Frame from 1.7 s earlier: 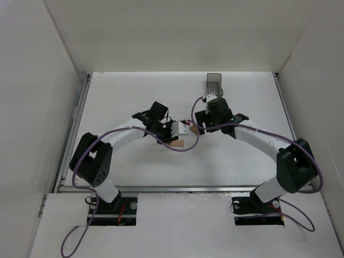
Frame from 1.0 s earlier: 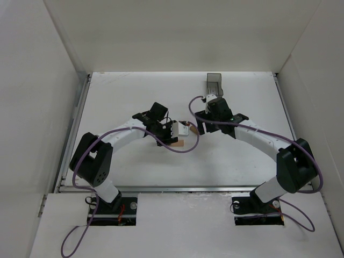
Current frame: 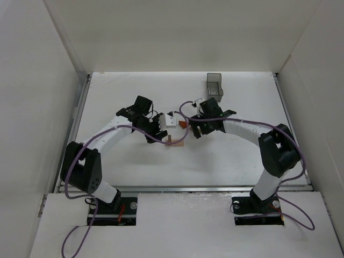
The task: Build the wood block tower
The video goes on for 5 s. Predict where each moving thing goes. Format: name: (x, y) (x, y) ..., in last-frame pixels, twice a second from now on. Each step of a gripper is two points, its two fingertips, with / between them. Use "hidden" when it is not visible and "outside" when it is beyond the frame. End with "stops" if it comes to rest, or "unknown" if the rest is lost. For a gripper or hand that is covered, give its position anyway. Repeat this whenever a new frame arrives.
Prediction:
thin brown wood block: (195, 130) (195, 130) (196, 128) (186, 119) (180, 121) (180, 121) (180, 118) (182, 117) (181, 127) (181, 133) (179, 137)
robot's left gripper: (160, 131)/(161, 140) (153, 128)/(155, 138) (153, 130)/(155, 139) (161, 113)/(161, 127) (178, 112)/(175, 127) (178, 117)/(177, 126) (178, 115)/(178, 121) (180, 115)/(181, 121) (179, 124)/(180, 130) (181, 129)/(182, 134) (178, 133)/(179, 139)
robot's right gripper: (195, 135)/(207, 128) (195, 136)/(205, 130) (198, 134)/(203, 131) (187, 122)/(190, 117) (183, 126)/(185, 121) (182, 126)/(185, 121) (182, 129)/(188, 115) (205, 117)/(221, 107) (229, 119)/(249, 113) stops

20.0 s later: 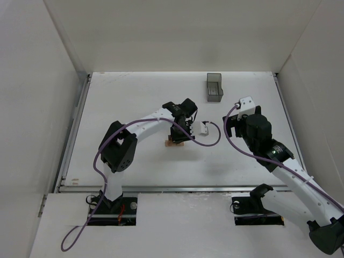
robot's left gripper: (178, 138)/(178, 143) (178, 137)/(178, 143) (178, 137)/(178, 143) (178, 136)/(178, 143) (177, 135)/(178, 142) (177, 135)/(178, 142) (178, 131)/(180, 143) (175, 118)/(179, 131) (139, 106)/(150, 115) (129, 103)/(142, 109) (128, 103)/(141, 109)
robot's right gripper: (227, 122)/(247, 116) (227, 122)/(247, 116) (227, 122)/(247, 116) (227, 122)/(247, 116) (227, 122)/(247, 116) (226, 122)/(247, 116) (222, 126)/(241, 118) (211, 117)/(228, 107) (193, 119)/(205, 108) (188, 127)/(198, 116) (182, 128)/(191, 117)

